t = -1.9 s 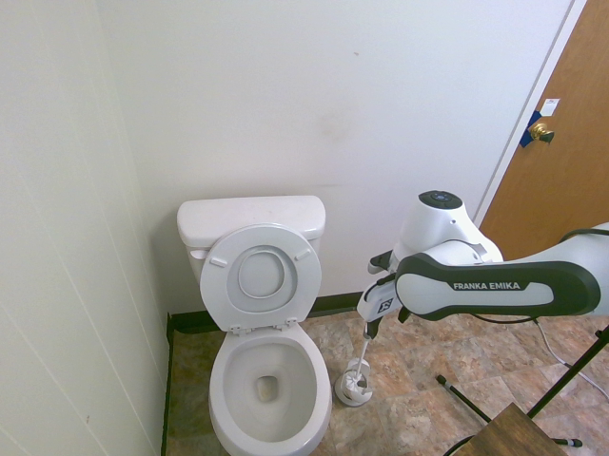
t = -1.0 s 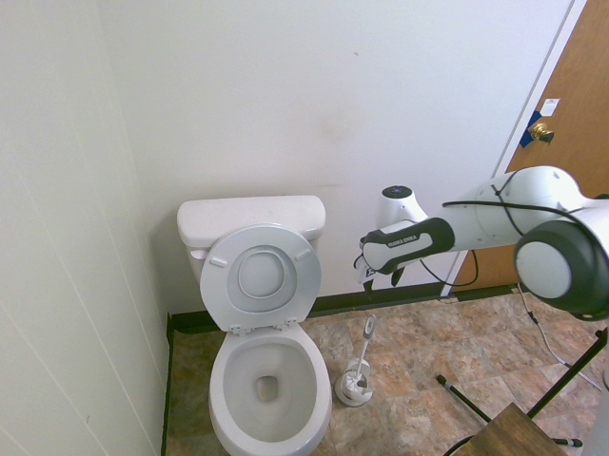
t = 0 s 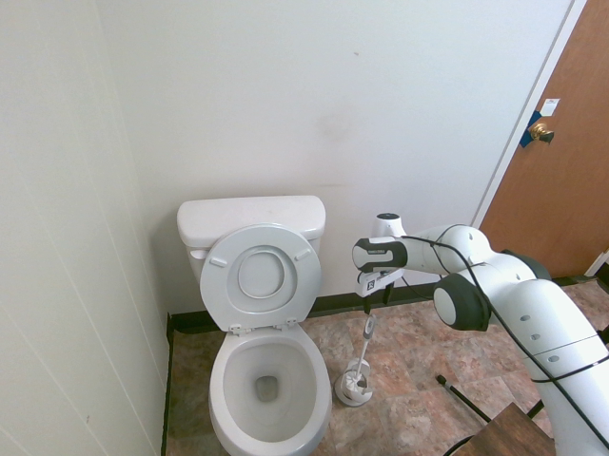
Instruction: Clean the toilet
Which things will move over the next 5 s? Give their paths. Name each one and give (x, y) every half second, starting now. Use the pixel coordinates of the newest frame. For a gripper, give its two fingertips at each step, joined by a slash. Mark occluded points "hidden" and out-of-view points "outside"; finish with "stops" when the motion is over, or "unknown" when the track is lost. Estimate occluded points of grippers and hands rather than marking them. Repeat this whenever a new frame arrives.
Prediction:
white toilet brush: (360, 362) (360, 362) (360, 362) (360, 362) (360, 362) (360, 362) (364, 363) (366, 366) (383, 356) (376, 323) (372, 320)
robot gripper: (367, 314)/(385, 304) (365, 325)/(383, 316) (366, 329)/(382, 321) (368, 330)/(379, 324) (368, 330)/(376, 325) (369, 331)/(376, 326) (376, 337)/(382, 333) (379, 346)/(384, 342) (399, 334)/(405, 330) (394, 298)/(401, 295) (388, 290)/(395, 286)

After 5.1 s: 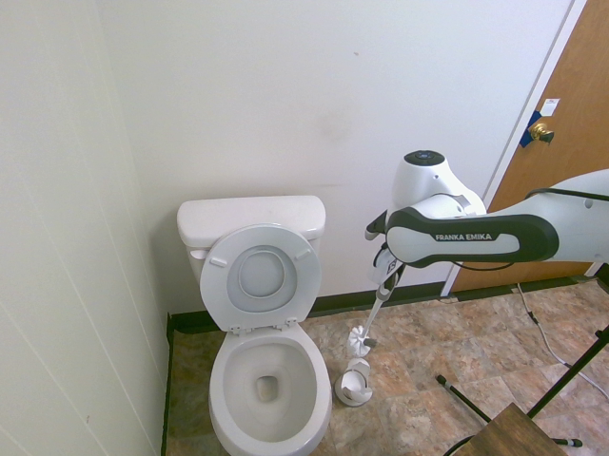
white toilet brush: (372, 321) (331, 352) (298, 353) (270, 352) (263, 352) (252, 360) (251, 368) (255, 377) (274, 385) (301, 374) (286, 368)
robot gripper: (387, 290)/(395, 286) (346, 324)/(355, 321) (306, 326)/(314, 322) (269, 325)/(278, 321) (258, 329)/(267, 326) (244, 338)/(252, 333) (241, 351)/(249, 346) (245, 366)/(254, 360) (275, 366)/(284, 361) (316, 356)/(325, 351) (297, 350)/(306, 345)

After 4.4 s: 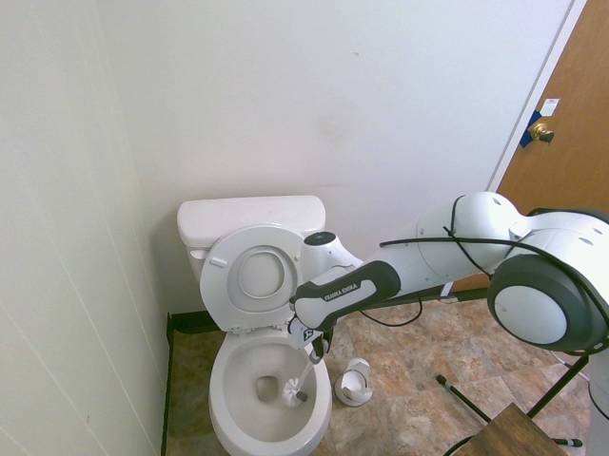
white toilet brush: (304, 375) (289, 369) (274, 364) (264, 357) (332, 347) (399, 336) (404, 339) (377, 349) (368, 353) (365, 357) (363, 359)
robot gripper: (320, 357)/(328, 352) (301, 351)/(309, 346) (282, 345)/(291, 340) (270, 338)/(278, 334) (345, 326)/(354, 321) (420, 314)/(430, 309) (424, 315)/(433, 311) (392, 322)/(400, 319) (378, 326)/(387, 323) (372, 327)/(380, 324) (370, 325)/(378, 323)

